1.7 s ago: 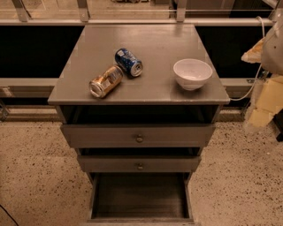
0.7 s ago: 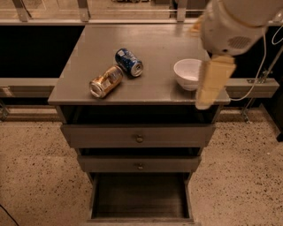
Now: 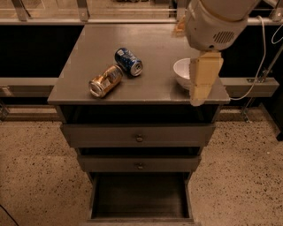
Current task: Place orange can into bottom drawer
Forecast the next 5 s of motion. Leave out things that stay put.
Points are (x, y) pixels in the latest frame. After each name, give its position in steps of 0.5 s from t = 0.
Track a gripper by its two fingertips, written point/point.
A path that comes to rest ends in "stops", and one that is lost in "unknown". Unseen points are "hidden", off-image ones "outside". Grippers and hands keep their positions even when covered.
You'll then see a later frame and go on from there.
orange can: (106, 81) (106, 81) (106, 81) (106, 81) (106, 81) (106, 82) (109, 81) (121, 81) (145, 102) (180, 141) (187, 156)
robot gripper: (172, 34)/(196, 105) (134, 49)/(174, 99) (108, 59)/(154, 96) (89, 67)/(137, 95) (84, 73)/(126, 95) (90, 79)/(117, 94) (99, 79)/(116, 92) (112, 78)/(126, 92) (137, 96)/(146, 114) (171, 135)/(178, 151) (181, 149)/(183, 166)

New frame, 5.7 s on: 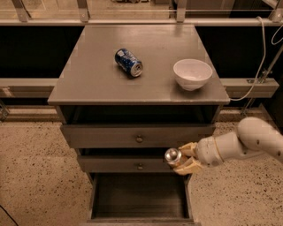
orange can: (178, 161) (171, 174) (165, 187) (161, 196) (162, 195) (162, 195) (162, 196) (160, 197) (157, 199) (157, 200) (159, 198)
robot gripper: (176, 151)/(174, 170) (169, 166)/(166, 183) (164, 179)/(161, 195) (161, 187)/(158, 203) (161, 188)/(158, 201) (162, 189)/(159, 199) (162, 191)/(159, 200) (160, 191)/(157, 199) (156, 193)/(153, 199) (156, 195)/(152, 199) (157, 194)/(153, 195)

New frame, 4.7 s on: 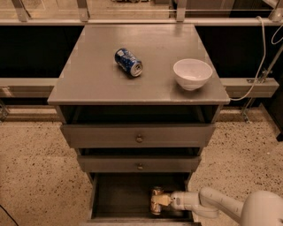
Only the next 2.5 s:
orange can: (157, 200) (160, 197) (164, 194) (164, 197) (162, 198) (161, 198)
robot gripper: (156, 196)/(152, 199) (158, 194)/(155, 194) (163, 193)/(160, 190) (163, 196)/(159, 193) (161, 200)/(158, 192) (159, 204)/(156, 192)

